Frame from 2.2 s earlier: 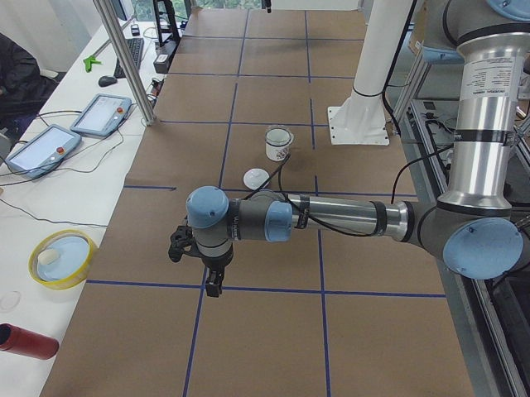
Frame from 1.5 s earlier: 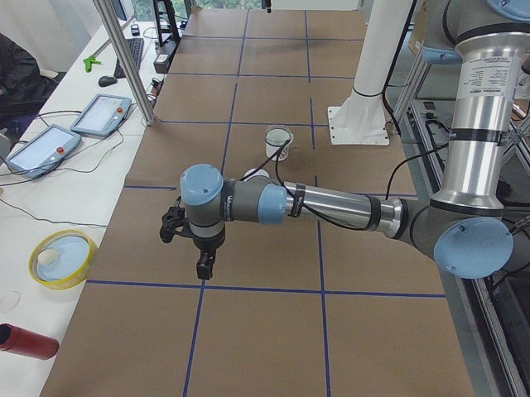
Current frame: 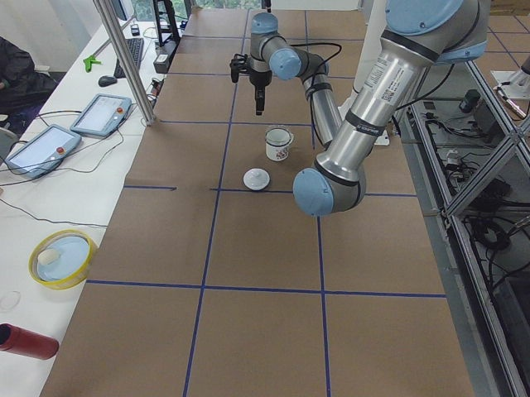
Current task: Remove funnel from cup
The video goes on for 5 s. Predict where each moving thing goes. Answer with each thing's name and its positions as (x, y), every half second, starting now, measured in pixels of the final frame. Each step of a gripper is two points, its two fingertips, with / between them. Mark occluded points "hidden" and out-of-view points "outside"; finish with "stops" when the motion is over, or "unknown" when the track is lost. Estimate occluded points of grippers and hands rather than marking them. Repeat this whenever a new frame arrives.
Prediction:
clear glass funnel: (278, 137) (278, 137) (278, 137) (278, 137) (278, 137) (272, 130) (259, 117) (247, 104) (234, 115) (220, 129) (206, 144)
robot's left gripper: (259, 115)/(258, 98) (267, 120)/(267, 106) (270, 130)/(270, 117) (277, 133)/(276, 120) (280, 133)/(278, 124) (280, 123)/(280, 122) (272, 105)/(272, 104) (246, 92)/(246, 92) (208, 101)/(207, 100) (189, 114)/(188, 114) (197, 134)/(196, 134)

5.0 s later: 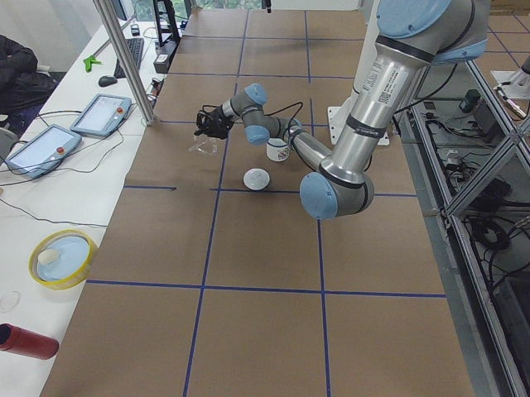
clear glass funnel: (205, 145) (206, 151) (207, 157) (207, 162) stops
robot's left gripper: (197, 135)/(196, 135) (201, 143)/(200, 143) (201, 148)/(200, 147) (203, 152)/(196, 144) (209, 157)/(196, 141) (220, 159)/(208, 141) (236, 164)/(226, 145) (244, 168)/(237, 149) (247, 172)/(242, 155) (256, 177)/(253, 162) (257, 180)/(254, 168)

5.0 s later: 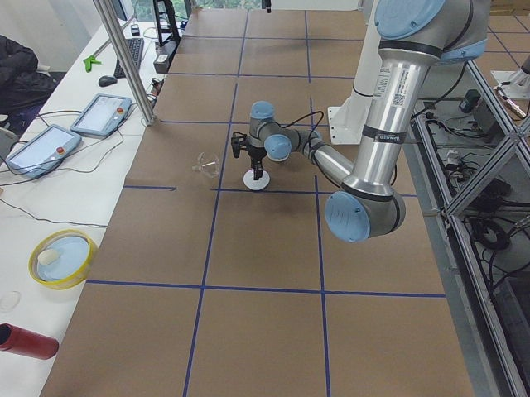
white round lid: (257, 179) (256, 178) (256, 178) (260, 163) (264, 148) (269, 132) (274, 132) stops
robot's left gripper: (257, 180)/(254, 168) (256, 179)/(255, 170) (256, 178)/(255, 170) (254, 170)/(253, 164) (253, 149)/(252, 143) (269, 131)/(266, 126) (278, 131)/(275, 126) (278, 131)/(275, 126) (278, 132)/(275, 127) (278, 132)/(274, 125) (280, 133)/(272, 120)

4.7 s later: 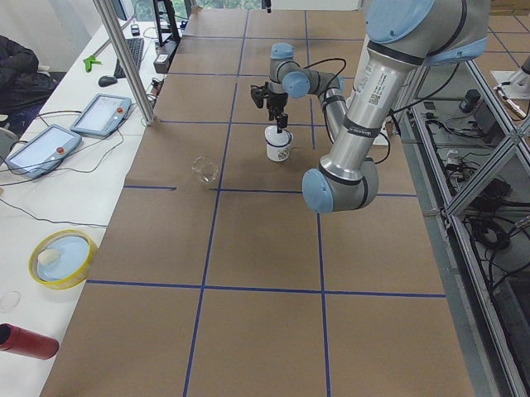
robot's left gripper: (279, 133)/(273, 122) (279, 132)/(272, 119) (272, 129)/(265, 115) (267, 131)/(261, 116) (266, 134)/(259, 119) (266, 134)/(260, 120) (266, 133)/(260, 119) (254, 124)/(249, 109) (227, 129)/(227, 111) (199, 161)/(206, 142) (190, 230)/(201, 206)

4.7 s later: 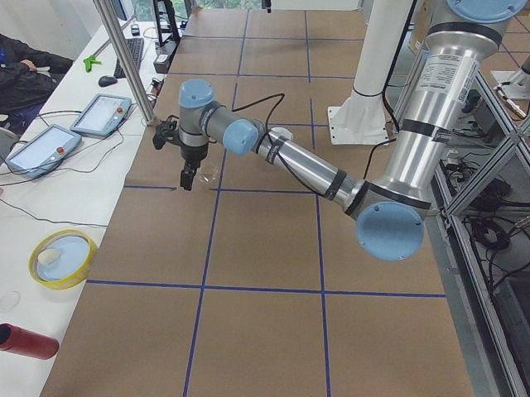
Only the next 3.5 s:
robot's left gripper: (189, 189)/(197, 168) (208, 265)/(219, 238) (227, 294)/(235, 265) (228, 292)/(236, 263) stops

